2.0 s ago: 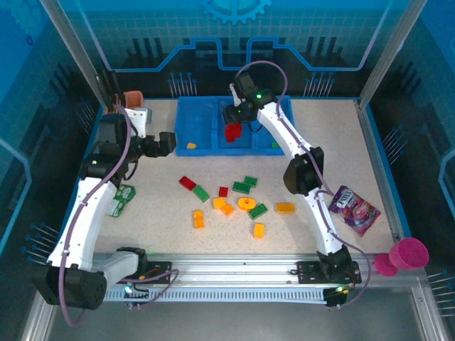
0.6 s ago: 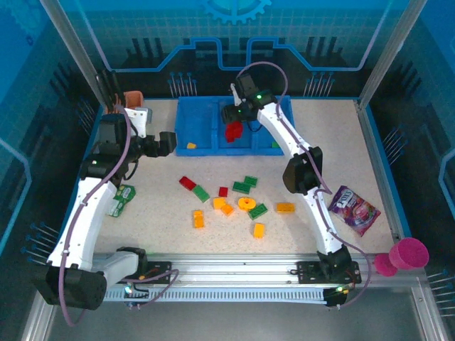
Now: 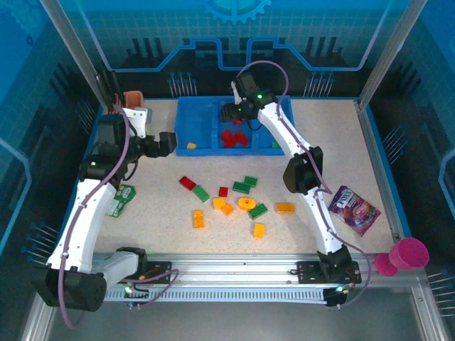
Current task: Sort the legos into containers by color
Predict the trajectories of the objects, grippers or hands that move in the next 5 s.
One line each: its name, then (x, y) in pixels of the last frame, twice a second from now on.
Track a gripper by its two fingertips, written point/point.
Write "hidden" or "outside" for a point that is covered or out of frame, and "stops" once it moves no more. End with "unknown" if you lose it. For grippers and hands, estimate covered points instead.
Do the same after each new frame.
green lego brick: (257, 211) (257, 211) (257, 211) (257, 211) hidden hidden hidden hidden (269, 137) stops
red lego brick: (188, 183) (188, 183) (188, 183) (188, 183) (188, 183) (188, 183) (188, 183) (188, 183) (188, 183) (187, 179) (197, 166)
robot's left gripper: (147, 134)/(173, 136) (143, 133)/(170, 135) (156, 131)/(179, 133) (175, 137)/(198, 141) (187, 161)/(210, 165) (182, 168)/(206, 169) (172, 178)/(196, 171) (174, 190)/(196, 181) (178, 190)/(195, 181) (181, 188)/(188, 185) (204, 138)/(211, 136)
robot's right gripper: (225, 117)/(242, 115) (244, 145)/(264, 139) (276, 202)/(299, 200) (259, 216)/(280, 209) (249, 216)/(268, 206) (253, 214)/(266, 207) (267, 146)/(282, 143) (263, 131)/(276, 126) (259, 126)/(277, 119) (260, 123)/(281, 115) (276, 141)/(299, 137)

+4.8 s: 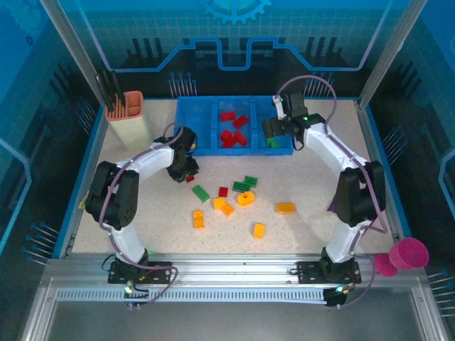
red lego brick: (187, 176) (213, 150) (230, 134) (231, 136) hidden hidden (241, 136) stops
long yellow lego brick: (286, 207) (286, 207) (286, 207) (286, 207) (286, 207) (286, 207) (286, 207) hidden hidden hidden (200, 124)
robot's left gripper: (185, 178)/(192, 175) (221, 121)/(228, 120) (225, 130)/(235, 130) (223, 128)/(238, 131) (266, 157)/(276, 172) (285, 190)/(289, 208) (287, 202)/(290, 219) (287, 206)/(289, 214) (282, 203)/(284, 210) (218, 115)/(225, 118) (197, 120)/(204, 120)
robot's right gripper: (268, 127)/(291, 121) (278, 150)/(302, 146) (280, 158)/(304, 155) (284, 157)/(309, 155) (304, 147)/(331, 147) (309, 149)/(335, 153) (322, 147)/(346, 156) (322, 147)/(345, 157) (325, 148)/(348, 159) (321, 151)/(343, 162) (303, 154)/(326, 159)

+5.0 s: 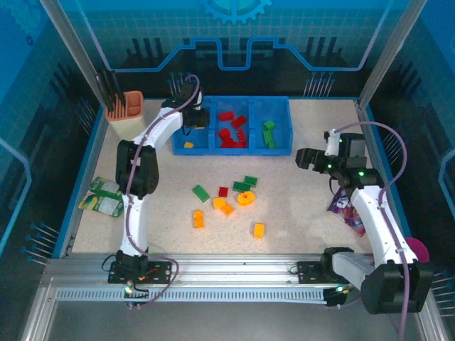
long yellow lego brick: (200, 124) (200, 133) (205, 135) stops
long yellow lego brick: (198, 219) (198, 219) (198, 219) (198, 219) (198, 219) (198, 219) (198, 219) hidden hidden (197, 131) (192, 133)
robot's left gripper: (198, 121)/(204, 121) (195, 128)/(204, 127) (189, 128)/(201, 127) (186, 155)/(200, 154) (187, 214)/(202, 212) (193, 221)/(205, 220) (198, 209)/(206, 209) (193, 142)/(200, 141) (193, 123)/(199, 122) (189, 126)/(202, 123) (193, 149)/(207, 147)
robot's right gripper: (300, 154)/(323, 158) (291, 157)/(316, 157) (290, 155)/(315, 156) (284, 156)/(309, 156) (275, 155)/(299, 153) (273, 158)/(297, 155) (273, 158)/(298, 155) (272, 160)/(296, 156) (268, 163)/(292, 158) (267, 158)/(291, 154) (268, 157)/(292, 152)

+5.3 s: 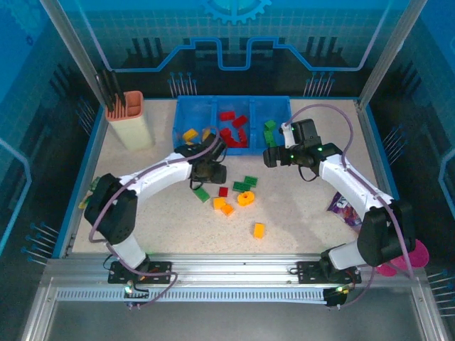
small red lego brick: (223, 192) hidden hidden hidden (227, 130) hidden (233, 128) stops
round yellow lego piece: (246, 198) (246, 198) (246, 198) (246, 198) (246, 198) (246, 198) (246, 198) hidden hidden (253, 194) (243, 185)
robot's left gripper: (205, 177)/(220, 178) (215, 191)/(229, 194) (218, 193)/(224, 194) (226, 134)/(232, 135) (223, 123)/(229, 123) (223, 125)/(235, 126) (219, 156)/(233, 161) (233, 190)/(248, 198) (241, 198)/(254, 206) (249, 198)/(256, 203) (240, 192)/(247, 196)
robot's right gripper: (268, 156)/(291, 152) (269, 161)/(292, 156) (270, 161)/(293, 156) (268, 170)/(291, 166) (262, 177)/(284, 174) (264, 177)/(286, 174) (265, 168)/(287, 166) (270, 162)/(291, 163) (274, 160)/(296, 159) stops

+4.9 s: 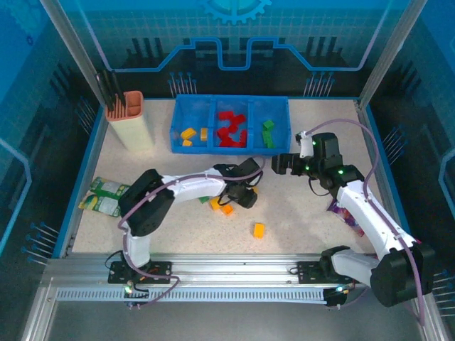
round yellow lego piece: (250, 193) (214, 153) (196, 134) (194, 131) hidden hidden (195, 127) stops
robot's left gripper: (242, 197)/(250, 201) (207, 158)/(216, 160) (185, 131)/(194, 131) (187, 129)/(196, 128) (180, 129)/(195, 129) (225, 190)/(241, 195) (241, 220)/(257, 225) (251, 228)/(267, 231) (252, 230)/(259, 231) (197, 144)/(205, 143) (188, 114)/(195, 113)
robot's right gripper: (274, 160)/(296, 159) (272, 162)/(294, 160) (274, 163)/(295, 161) (273, 161)/(295, 159) (273, 161)/(295, 158) (284, 155)/(308, 154) (289, 153)/(313, 153) (294, 153)/(318, 155) (298, 153)/(321, 155) (293, 157)/(316, 158) (290, 158)/(312, 160)

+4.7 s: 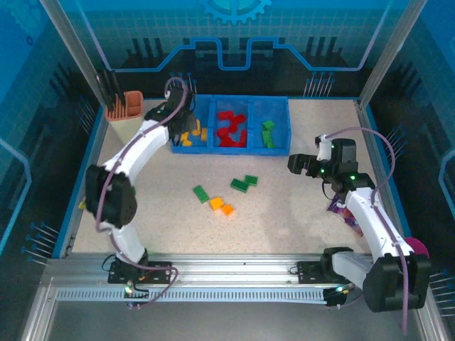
square yellow lego brick: (217, 203) (217, 203) (217, 203) (217, 203) (217, 203) (217, 203) hidden hidden hidden hidden (194, 118)
robot's left gripper: (181, 124)/(189, 123) (190, 109)/(196, 108) (189, 116)/(200, 114) (190, 137)/(205, 136) (199, 197)/(215, 192) (206, 205)/(223, 198) (212, 207)/(223, 203) (198, 163)/(207, 159) (190, 126)/(199, 122) (187, 114)/(196, 110) (184, 119)/(197, 114)
robot's right gripper: (291, 160)/(313, 162) (289, 159)/(311, 162) (287, 163)/(308, 164) (279, 159)/(301, 159) (277, 157)/(299, 156) (276, 158)/(298, 157) (276, 159)/(298, 158) (274, 161)/(296, 159) (269, 162)/(290, 159) (265, 162)/(287, 159) (264, 161)/(286, 155)

